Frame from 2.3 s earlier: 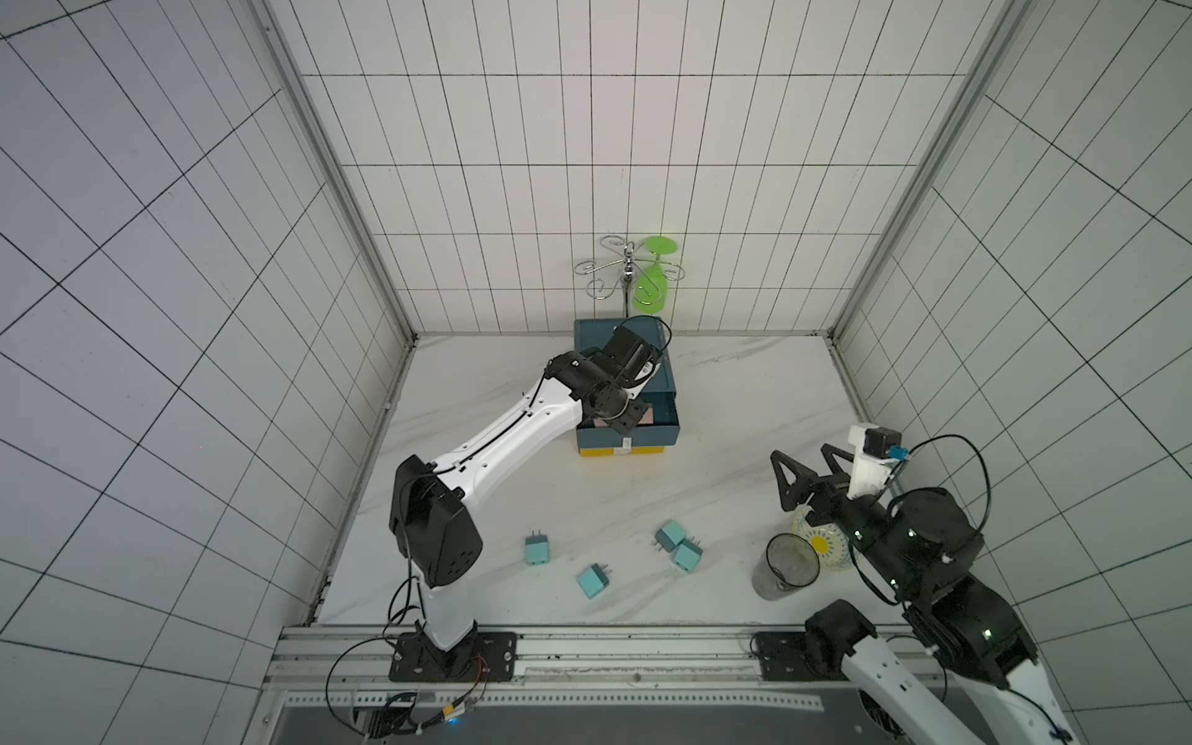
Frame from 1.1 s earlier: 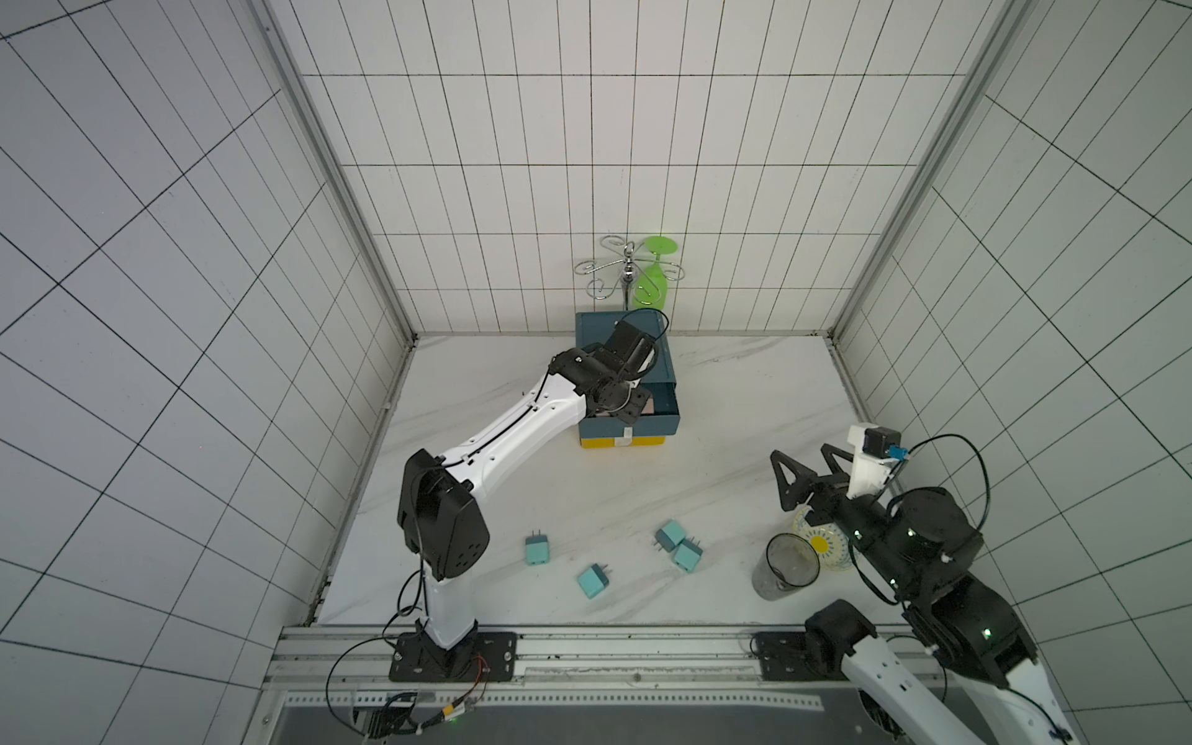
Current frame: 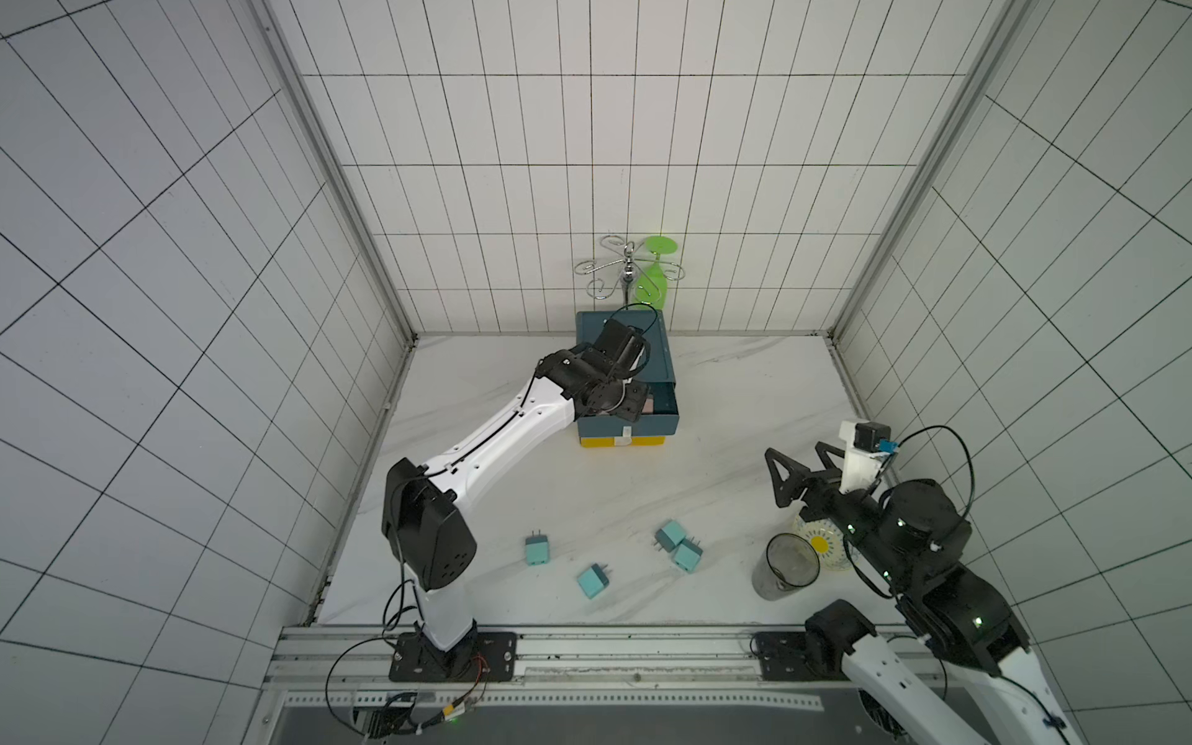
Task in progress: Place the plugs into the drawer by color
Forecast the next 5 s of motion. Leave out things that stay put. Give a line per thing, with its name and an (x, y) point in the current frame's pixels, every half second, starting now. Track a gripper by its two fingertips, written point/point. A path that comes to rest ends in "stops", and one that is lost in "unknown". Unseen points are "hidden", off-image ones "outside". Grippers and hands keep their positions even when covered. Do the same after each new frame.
teal drawer: (626, 410) (626, 410) (625, 394) (624, 374) stops
robot's left gripper: (612, 391)/(641, 402) (559, 351)/(585, 351) (578, 351)/(594, 352) (574, 352)/(594, 353) (561, 424)/(581, 413) (607, 441)/(619, 428) (626, 420)/(631, 413) (626, 439)/(637, 428) (619, 422)/(625, 414) (624, 417)/(625, 414) (619, 449)/(619, 449)
robot's right gripper: (766, 451)/(815, 445) (670, 471)/(709, 459) (622, 433)/(660, 417) (604, 401)/(640, 385) (670, 347)/(716, 343) (655, 364)/(687, 364) (647, 372)/(676, 372) (647, 373)/(673, 374) (646, 375)/(671, 376) (646, 379)/(671, 379) (647, 396)/(671, 398)

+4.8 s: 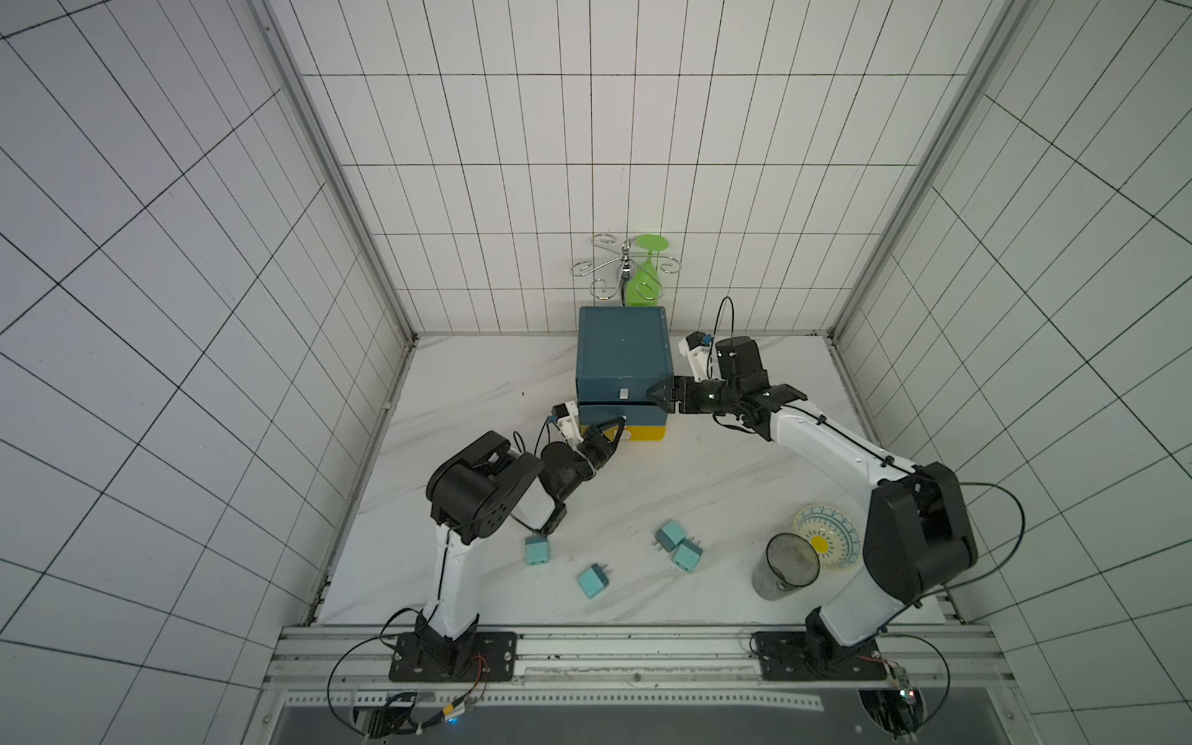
teal drawer: (622, 404) (621, 432) stops
robot's left gripper: (624, 421)/(624, 421) (620, 466)/(620, 465) (613, 489)/(623, 483) (580, 487)/(595, 485) (573, 573)/(605, 583) (582, 574)/(606, 586) (581, 577)/(605, 588) (588, 566)/(606, 574) (588, 450)/(609, 452) (593, 421)/(612, 424) (593, 423)/(612, 426)
robot's right gripper: (648, 392)/(672, 393) (647, 396)/(671, 398) (649, 395)/(674, 397) (659, 471)/(692, 464) (673, 516)/(711, 501) (683, 514)/(719, 500) stops

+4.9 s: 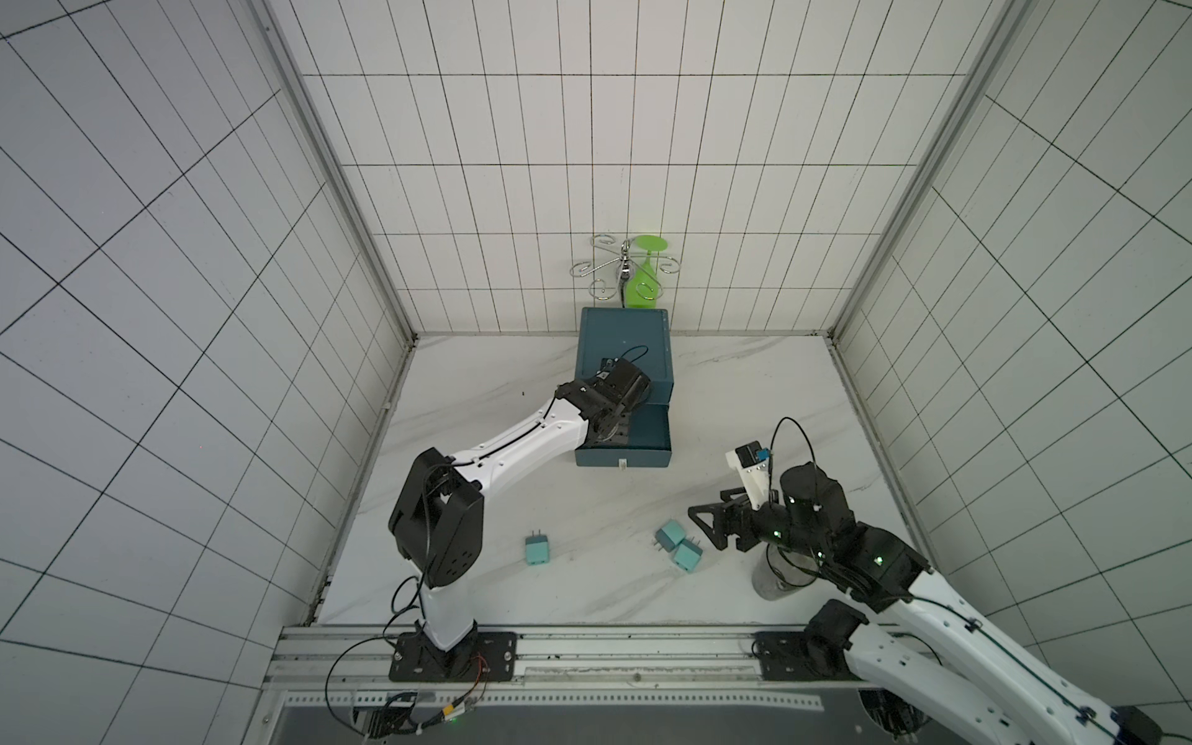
robot's left gripper: (593, 423)/(611, 426) (586, 429)/(605, 431) (593, 430)/(612, 432) (589, 431)/(616, 433) (560, 440)/(592, 441) (517, 526)/(552, 526) (533, 541)/(558, 542) (553, 530)/(572, 531) (607, 420)/(626, 421) stops

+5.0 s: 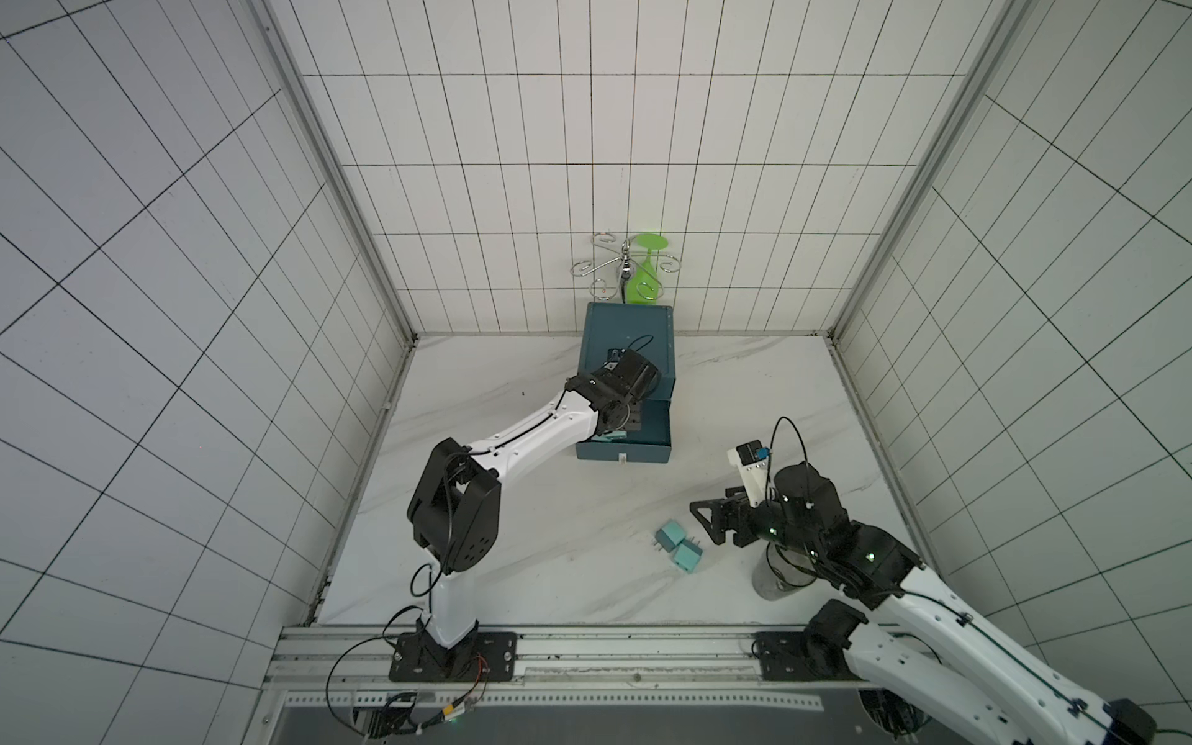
robot's left gripper: (608, 414)/(626, 415) (610, 410)/(628, 410) (607, 410)/(632, 409) (605, 409)/(635, 408) (582, 459)/(611, 460) (583, 472)/(612, 476) (587, 476)/(615, 481) (589, 480)/(617, 484) (590, 481)/(618, 485) (590, 480)/(618, 484) (580, 475)/(609, 478)
robot's right gripper: (691, 507)/(725, 493) (691, 506)/(726, 493) (691, 506)/(727, 493) (673, 538)/(709, 521) (667, 555)/(710, 543) (662, 559)/(699, 553) (658, 562)/(695, 552) (666, 567)/(697, 558) (675, 563)/(695, 557) (677, 539)/(697, 533) (651, 450)/(671, 445)

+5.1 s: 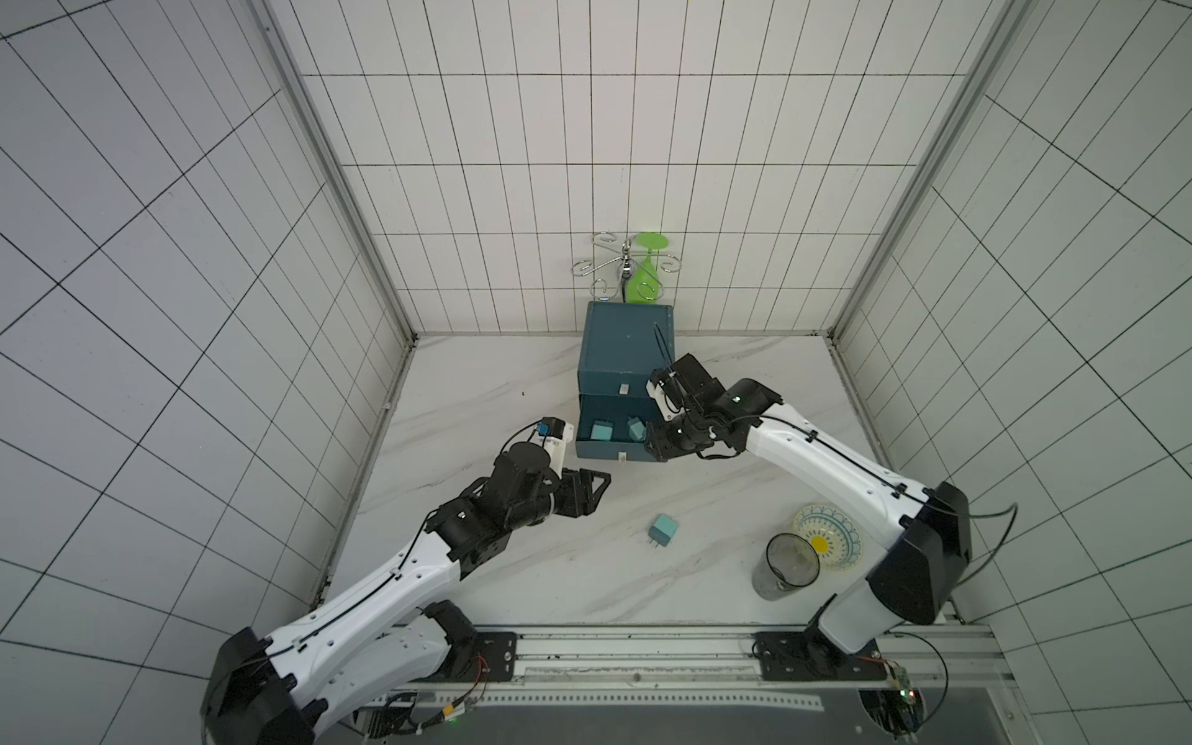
robot's right gripper: (647, 447)/(667, 442) (647, 435)/(666, 430) (651, 435)/(671, 430) (643, 436)/(662, 431) (640, 438)/(661, 432) (634, 433)/(661, 425) (641, 428)/(671, 419) (651, 535)/(687, 520) (638, 537)/(672, 530) (642, 543)/(666, 535) (650, 478)/(669, 474)

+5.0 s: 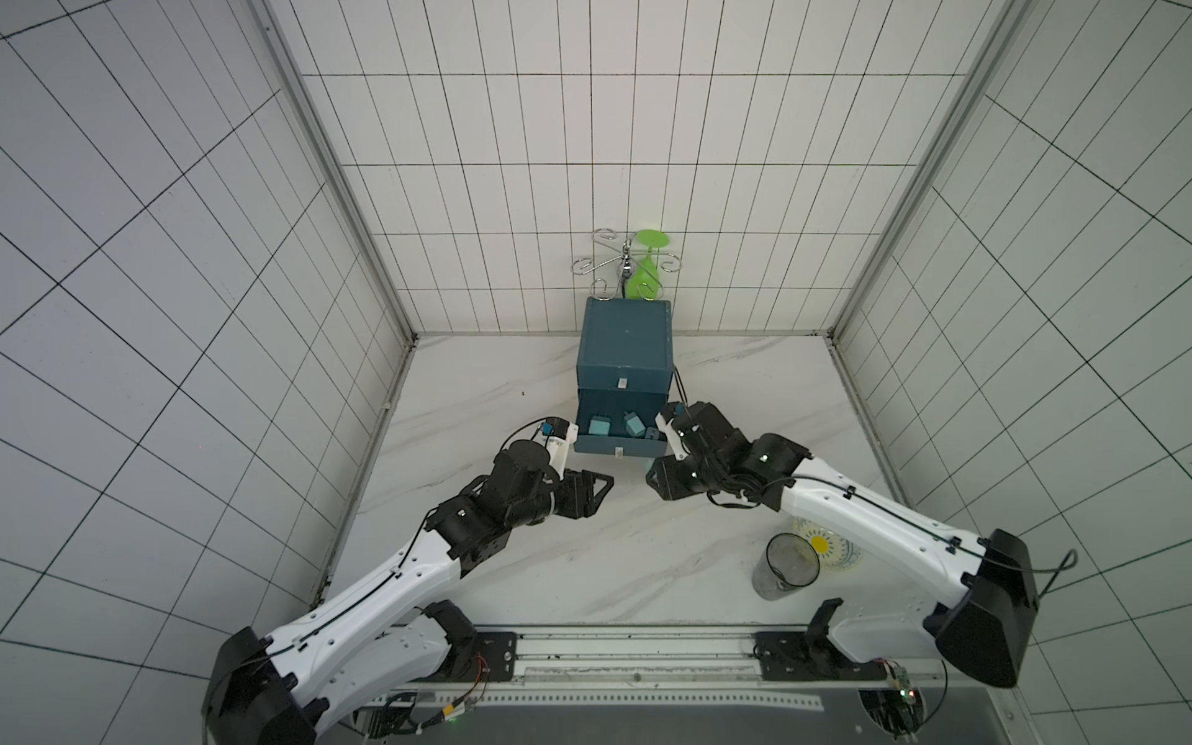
teal drawer: (620, 425) (620, 425) (620, 426) (622, 427) (622, 427) (622, 427) (623, 425) (625, 404) (627, 391) stops
robot's left gripper: (585, 477)/(612, 481) (582, 474)/(610, 478) (584, 476)/(612, 480) (585, 476)/(612, 481) (576, 465)/(605, 466) (564, 336)/(586, 331) (578, 346)/(595, 344) (582, 346)/(596, 345) (583, 347)/(596, 346) (532, 372)/(574, 365) (462, 413)/(511, 405)
robot's right gripper: (650, 478)/(669, 474) (632, 437)/(651, 433) (630, 430)/(649, 425) (625, 434)/(653, 426) (632, 420)/(663, 411) (622, 476)/(650, 465) (615, 470)/(642, 460) (615, 431)/(644, 419) (608, 414)/(637, 394) (605, 403)/(653, 368) (728, 416)/(790, 395)

